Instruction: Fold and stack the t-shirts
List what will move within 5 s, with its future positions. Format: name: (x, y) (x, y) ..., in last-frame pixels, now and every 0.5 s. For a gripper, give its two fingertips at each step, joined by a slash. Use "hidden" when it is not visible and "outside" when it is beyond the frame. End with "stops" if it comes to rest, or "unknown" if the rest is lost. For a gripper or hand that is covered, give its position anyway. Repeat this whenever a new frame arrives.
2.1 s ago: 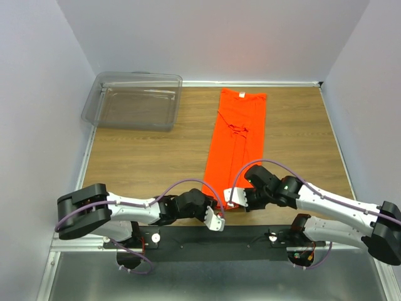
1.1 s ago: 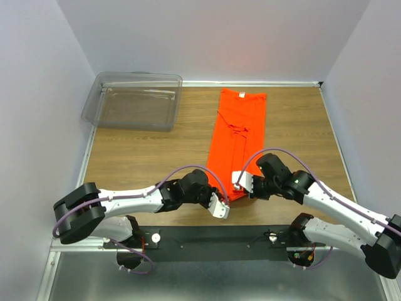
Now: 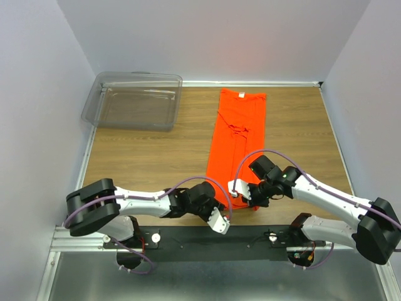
orange t-shirt: (236, 150) (236, 150) (237, 146) (238, 141) (238, 134) (239, 130) stops
robot's left gripper: (219, 205)/(215, 212) (221, 208)/(221, 208) (219, 205)/(219, 205) (222, 173)/(222, 173) (228, 138)/(228, 138) (227, 126)/(227, 126) (229, 123)/(229, 123) (230, 123)/(230, 123) (226, 98)/(226, 111) (223, 91)/(227, 102) (221, 118)/(224, 128)
robot's right gripper: (249, 206)/(249, 206) (249, 206)/(249, 206) (248, 202)/(248, 202) (253, 173)/(253, 173) (258, 144)/(258, 144) (256, 135)/(256, 135) (258, 128)/(258, 128) (259, 128)/(259, 128) (259, 125)/(267, 120) (257, 123)/(262, 119) (254, 128)/(260, 123)

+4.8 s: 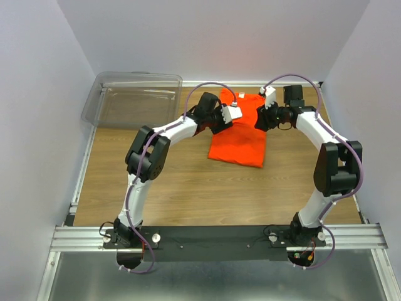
robot's left gripper: (222, 118)/(225, 127) (223, 115)/(226, 123) (222, 114)/(226, 123) (221, 116)/(225, 125) (223, 121)/(224, 123) (221, 118)/(221, 118) (215, 115)/(218, 119) (201, 93)/(213, 104) (199, 142)/(201, 158) (212, 139)/(209, 153) (218, 147)/(214, 159)
robot's right gripper: (255, 127)/(261, 122) (254, 128)/(260, 123) (254, 129)/(260, 124) (255, 129)/(261, 125) (257, 129)/(263, 124) (259, 128)/(265, 123) (259, 129)/(265, 124) (252, 167)/(252, 155) (251, 170)/(252, 158) (252, 166)/(252, 161) (251, 163)/(251, 163)

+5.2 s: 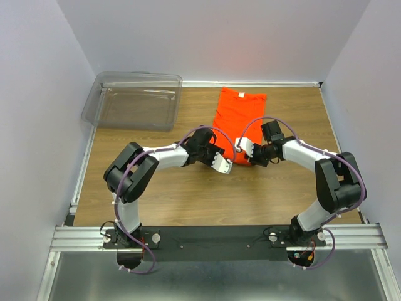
orange t-shirt: (237, 128) (239, 130) (236, 148) (239, 131) (240, 122) (239, 121) (237, 119) (234, 115) stops
robot's left gripper: (216, 150)/(213, 157) (213, 157)/(213, 157) (224, 183)/(224, 183) (225, 119)/(225, 119) (224, 109)/(224, 109) (221, 108)/(221, 108) (217, 104)/(217, 104) (196, 79)/(206, 89) (223, 83)/(228, 85) (212, 104)/(215, 104) (202, 104)/(204, 104)
robot's right gripper: (251, 163)/(251, 163) (252, 165)/(252, 165) (260, 172)/(260, 172) (261, 121)/(261, 121) (258, 107)/(258, 107) (257, 106)/(257, 106) (254, 101)/(254, 101) (251, 94)/(266, 91) (240, 101)/(240, 101) (244, 107)/(244, 108) (251, 104)/(255, 105)

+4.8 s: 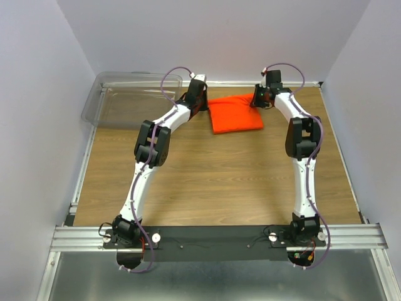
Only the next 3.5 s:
orange t-shirt: (236, 114) (236, 114) (235, 114) (242, 115) (271, 117) (303, 119) stops
robot's left gripper: (202, 105)/(205, 105) (203, 82)/(211, 84) (193, 78)/(202, 82) (178, 100)/(188, 105) (176, 119)/(185, 124) (175, 125)/(184, 130) (159, 121)/(178, 127) (121, 124)/(144, 122)
robot's right gripper: (251, 105)/(252, 106) (251, 97)/(267, 97) (249, 116)/(260, 118) (255, 122)/(255, 122) (294, 127)/(294, 127) (321, 124)/(331, 125) (319, 122)/(337, 119) (320, 126)/(343, 128)

